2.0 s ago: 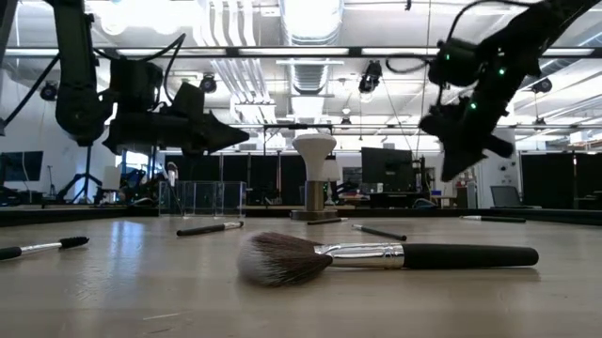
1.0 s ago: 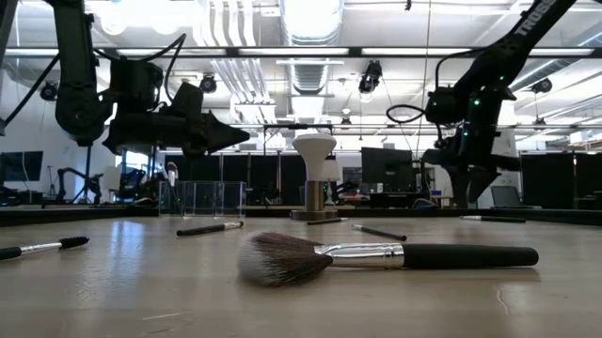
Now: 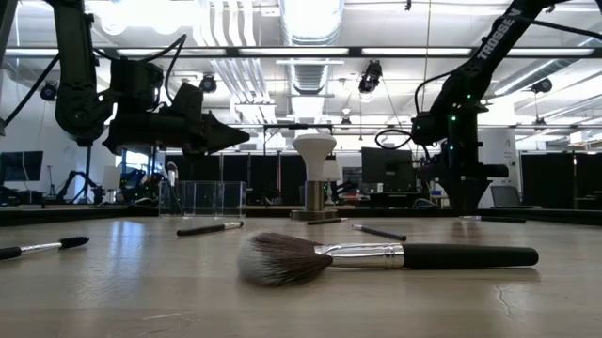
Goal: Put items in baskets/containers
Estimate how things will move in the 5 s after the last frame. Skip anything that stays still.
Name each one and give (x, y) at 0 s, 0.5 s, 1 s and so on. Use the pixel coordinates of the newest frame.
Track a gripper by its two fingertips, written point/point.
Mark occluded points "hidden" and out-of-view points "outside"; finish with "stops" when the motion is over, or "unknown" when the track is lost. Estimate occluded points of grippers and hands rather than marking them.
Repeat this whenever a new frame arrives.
thin black makeup brush: (493, 219) (493, 219) (494, 219) (487, 211) (454, 188) (428, 171) (405, 157) (356, 118) (312, 85) (305, 79) (306, 79)
robot's left gripper: (247, 138)/(247, 138) (247, 138)/(247, 138) (247, 138)/(247, 138) (247, 138)/(247, 138) (251, 134)/(251, 134) (258, 133)/(258, 129) (261, 132)/(261, 124) (276, 109)/(274, 99) (293, 84)/(291, 73) (311, 73)/(308, 61) (316, 71)/(315, 69)
robot's right gripper: (458, 214)/(470, 214) (460, 218)/(467, 217) (461, 220)/(464, 220) (454, 206)/(454, 206) (428, 160)/(428, 160) (419, 148)/(419, 148) (392, 124)/(392, 124) (355, 71)/(355, 71) (315, 41)/(315, 41) (310, 33)/(310, 33) (310, 33)/(310, 33)

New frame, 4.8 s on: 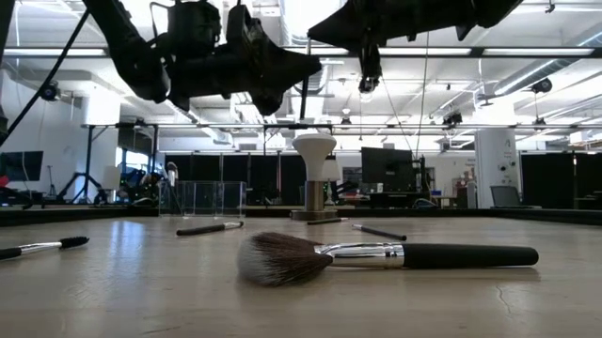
thin black makeup brush: (306, 78) (307, 81) (306, 82) (293, 85) (280, 89) (269, 94) (263, 102) (242, 134) (231, 163) (232, 180) (233, 193)
robot's left gripper: (316, 67)/(315, 65) (315, 72)/(315, 70) (314, 73)/(314, 72) (309, 84)/(309, 83) (285, 83)/(285, 81) (281, 79)/(281, 78) (270, 98)/(271, 97) (231, 128)/(233, 128) (240, 154)/(241, 154) (236, 179)/(240, 179) (235, 154)/(239, 153)

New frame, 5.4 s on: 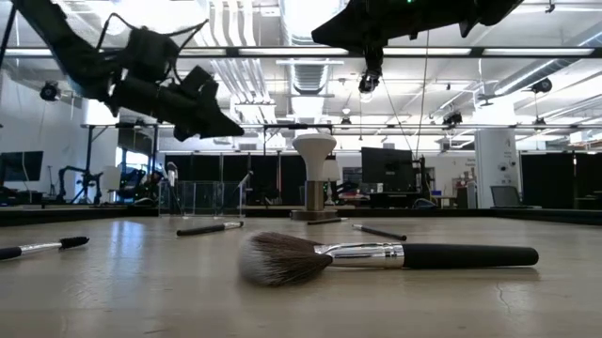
slim silver-tipped makeup brush: (379, 232) (379, 232) (379, 232) (379, 232) (379, 232) (379, 232) (384, 223) (366, 185) (317, 125) (298, 87) (295, 78)
robot's left gripper: (241, 132)/(241, 132) (236, 134)/(236, 134) (237, 128)/(237, 128) (235, 134)/(235, 134) (232, 139)/(232, 139) (232, 142)/(232, 142) (232, 142)/(232, 142) (233, 138)/(233, 138) (256, 99)/(255, 89) (280, 68)/(280, 55) (305, 59)/(306, 50)
robot's right gripper: (312, 36)/(313, 38) (312, 36)/(313, 38) (324, 73)/(325, 75) (358, 143)/(360, 144) (351, 202)/(365, 207) (351, 226)/(364, 227) (352, 228)/(353, 228) (335, 170)/(335, 170) (303, 77)/(303, 78) (294, 41)/(294, 41) (294, 34)/(294, 34)

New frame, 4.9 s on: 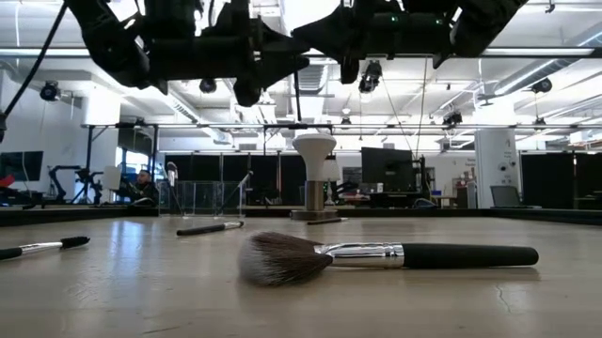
slim silver-tipped makeup brush: (296, 80) (277, 86) (234, 120) (234, 158) (234, 175) (234, 187) stops
robot's left gripper: (306, 62)/(307, 50) (287, 62)/(287, 62) (242, 107)/(243, 106) (240, 148)/(241, 148) (240, 164)/(242, 163) (236, 152)/(240, 150) (248, 117)/(248, 117) (234, 127)/(234, 127) (191, 126)/(191, 126) (119, 166)/(123, 165) (64, 214)/(88, 214)
robot's right gripper: (294, 34)/(294, 35) (300, 44)/(300, 46) (323, 66)/(324, 67) (329, 80)/(329, 80) (329, 80)/(329, 80) (334, 89)/(334, 89) (357, 109)/(357, 109) (379, 110)/(379, 110) (382, 115)/(382, 115) stops

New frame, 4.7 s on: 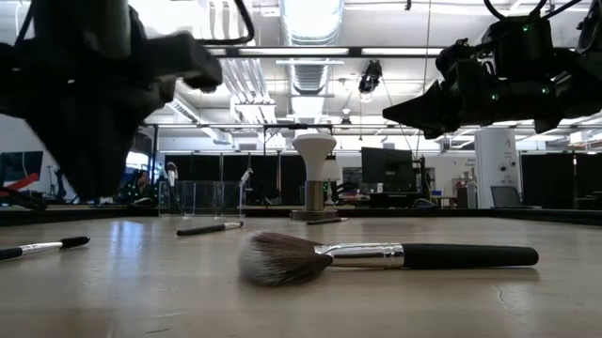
black spoolie brush: (17, 252) (15, 251) (18, 230) (89, 186) (207, 152) (247, 135) (247, 142) (241, 156) (234, 176) (234, 188) (233, 191)
robot's left gripper: (86, 191)/(102, 190) (57, 238)/(82, 238) (65, 237)/(65, 237) (156, 153)/(156, 153) (254, 120)/(254, 120) (272, 103)/(272, 103) (250, 110)/(250, 110) (247, 139)/(247, 139) (241, 152)/(241, 152) (245, 153)/(250, 152) (248, 148)/(251, 148)

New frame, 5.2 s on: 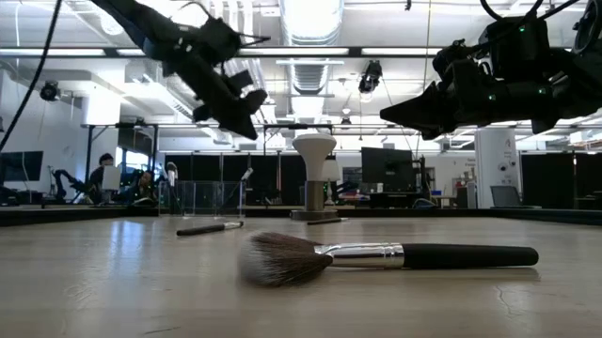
black and silver eyeshadow brush: (210, 229) (210, 229) (210, 229) (210, 229) (210, 229) (202, 228) (204, 209) (217, 179) (227, 151) (211, 151) (208, 166)
robot's left gripper: (253, 137)/(253, 137) (252, 134)/(252, 134) (235, 127)/(236, 126) (223, 184)/(234, 181) (231, 210)/(243, 208) (225, 228)/(237, 227) (227, 214)/(228, 214) (237, 141)/(237, 141) (252, 126)/(252, 126) (217, 120)/(217, 120) (219, 151)/(219, 151)

